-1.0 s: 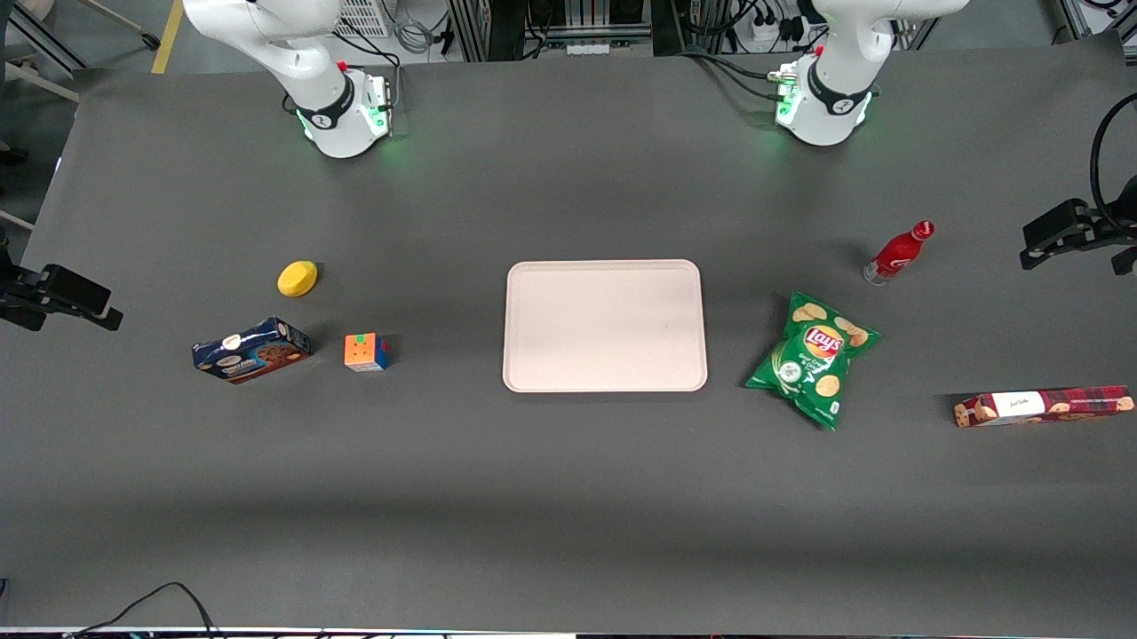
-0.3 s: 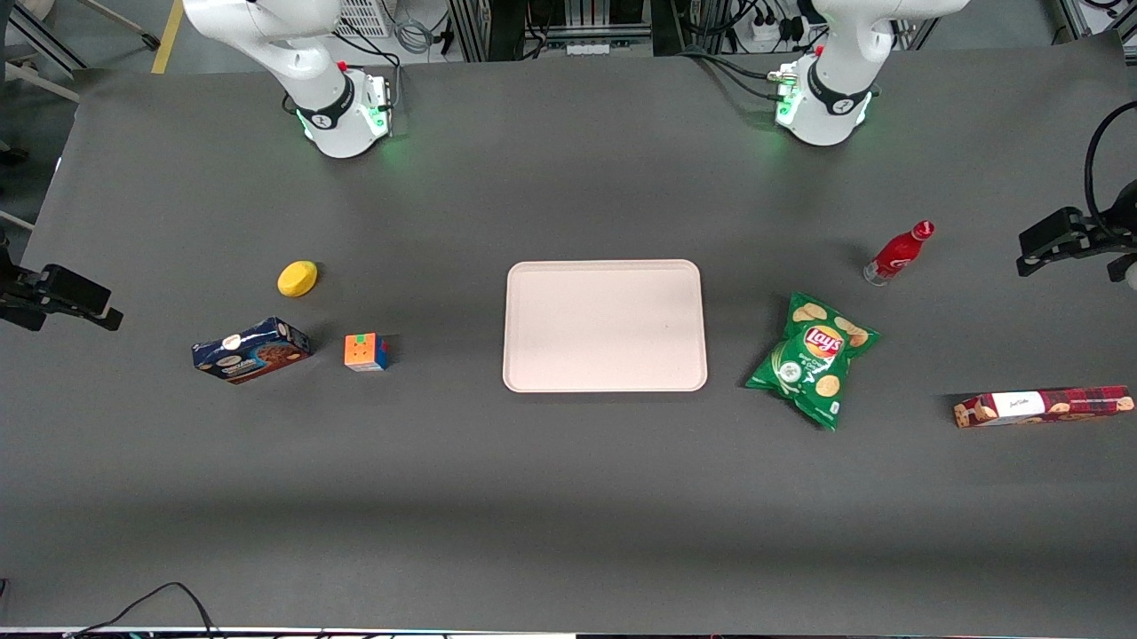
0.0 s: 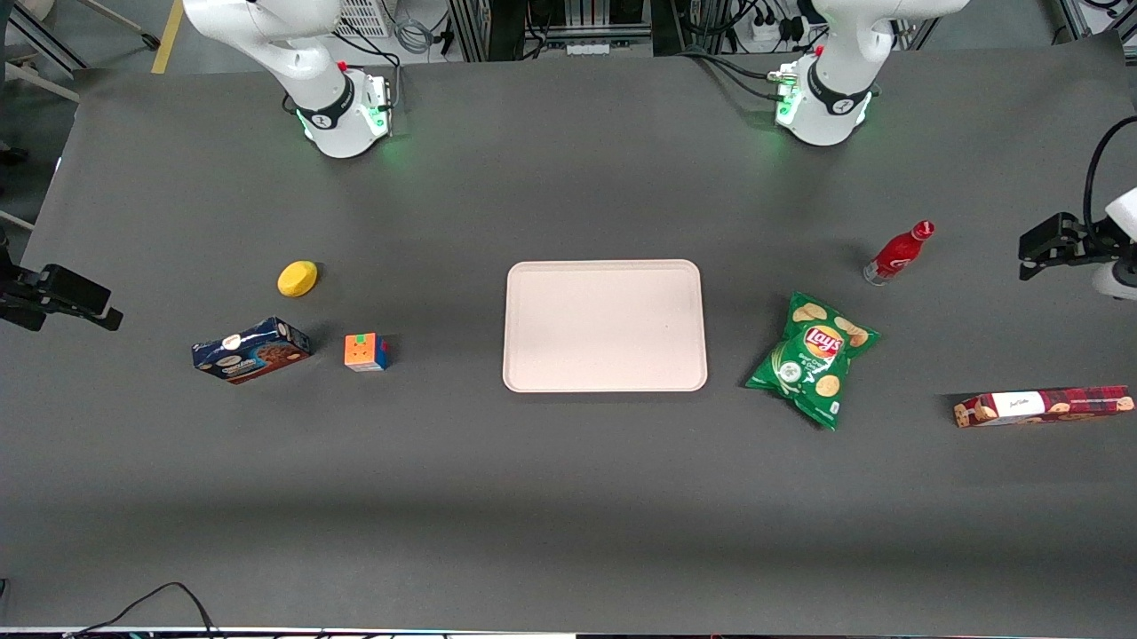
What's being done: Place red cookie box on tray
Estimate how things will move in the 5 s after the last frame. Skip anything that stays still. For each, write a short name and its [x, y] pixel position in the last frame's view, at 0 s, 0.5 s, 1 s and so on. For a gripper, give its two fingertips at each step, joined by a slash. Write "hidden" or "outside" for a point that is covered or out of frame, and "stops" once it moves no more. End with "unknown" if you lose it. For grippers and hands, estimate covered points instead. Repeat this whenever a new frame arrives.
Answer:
red cookie box: [1043, 406] [1043, 406] [1043, 406] [1043, 406] [1043, 406] [1043, 409] [1043, 412] [1041, 419] [1023, 398] [902, 356] [788, 327]
gripper: [1024, 274]/[1110, 291] [1102, 290]/outside [1122, 331]/outside [1077, 366]/[1114, 417] [1031, 371]/[1058, 420] [1026, 379]/[1049, 426] [1036, 402]/[1045, 422] [1035, 411]/[1041, 420] [1024, 392]/[1032, 400] [920, 350]/[930, 354] [768, 326]/[779, 327]

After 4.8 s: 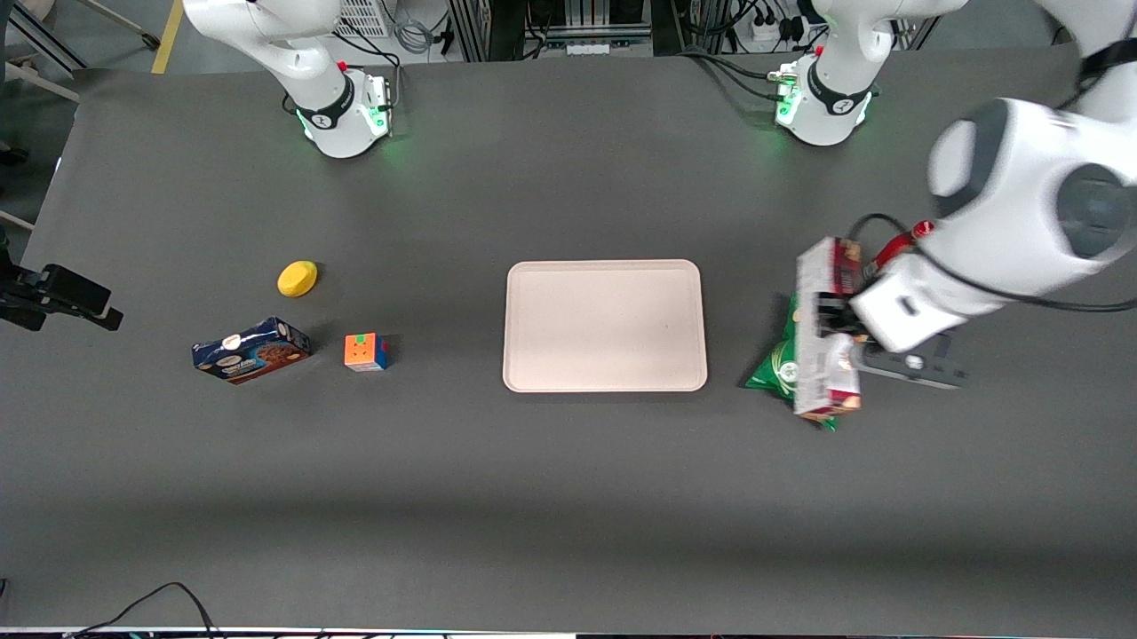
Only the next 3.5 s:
red cookie box: [828, 330] [726, 321] [708, 320] [690, 318] stops
gripper: [823, 332]/[834, 334] [714, 322]/[724, 322] [700, 317]/[709, 317] [680, 317]/[689, 316] [680, 316]/[689, 315] [674, 316]/[696, 315] [666, 333]/[717, 330] [778, 347]/[839, 344]

